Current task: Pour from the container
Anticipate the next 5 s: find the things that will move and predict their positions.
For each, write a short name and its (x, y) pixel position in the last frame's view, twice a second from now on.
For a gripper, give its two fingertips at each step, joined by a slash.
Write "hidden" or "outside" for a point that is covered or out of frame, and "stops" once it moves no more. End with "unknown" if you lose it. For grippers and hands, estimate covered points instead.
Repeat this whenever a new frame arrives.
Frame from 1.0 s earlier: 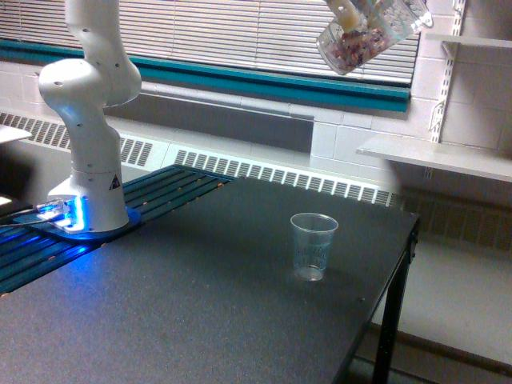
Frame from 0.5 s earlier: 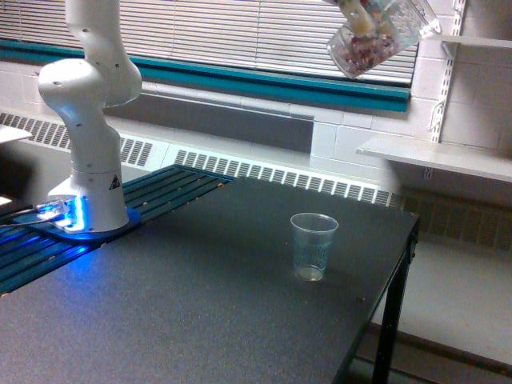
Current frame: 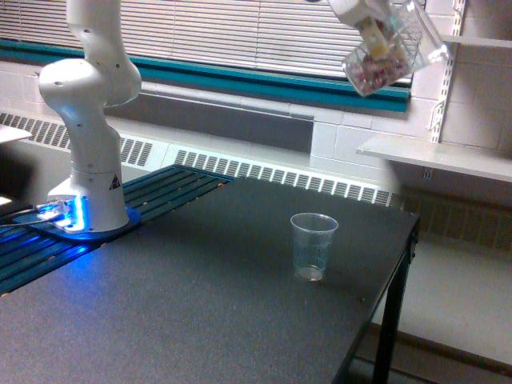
clear plastic container: (393, 51) (380, 89) (354, 124) (332, 142) (312, 155) (295, 169) (287, 177) (278, 185) (281, 188) stops
small multicolored pieces: (382, 68) (368, 103) (341, 136) (319, 152) (300, 164) (283, 177) (275, 184) (267, 191) (273, 196) (283, 205) (297, 232)
gripper: (388, 60)/(390, 60) (382, 97)/(383, 97) (355, 132)/(356, 131) (333, 148)/(334, 148) (315, 160)/(316, 160) (296, 175)/(296, 174) (283, 182)/(284, 181) (277, 189)/(277, 188) (279, 195)/(279, 193) (286, 192)/(286, 191) (283, 191)/(284, 190)

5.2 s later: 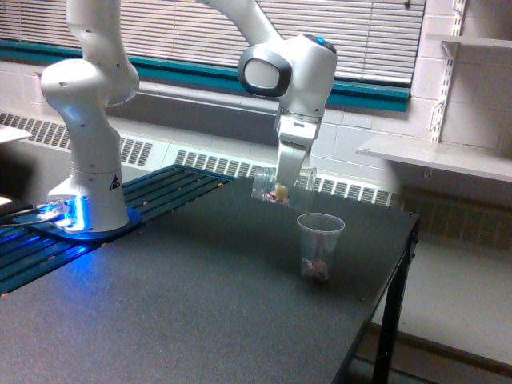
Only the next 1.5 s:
small multicolored pieces: (303, 242) (309, 252) (312, 257) (316, 263)
gripper: (284, 191)/(284, 189) (283, 190)/(283, 189) (277, 187)/(277, 185) (283, 180)/(283, 178)

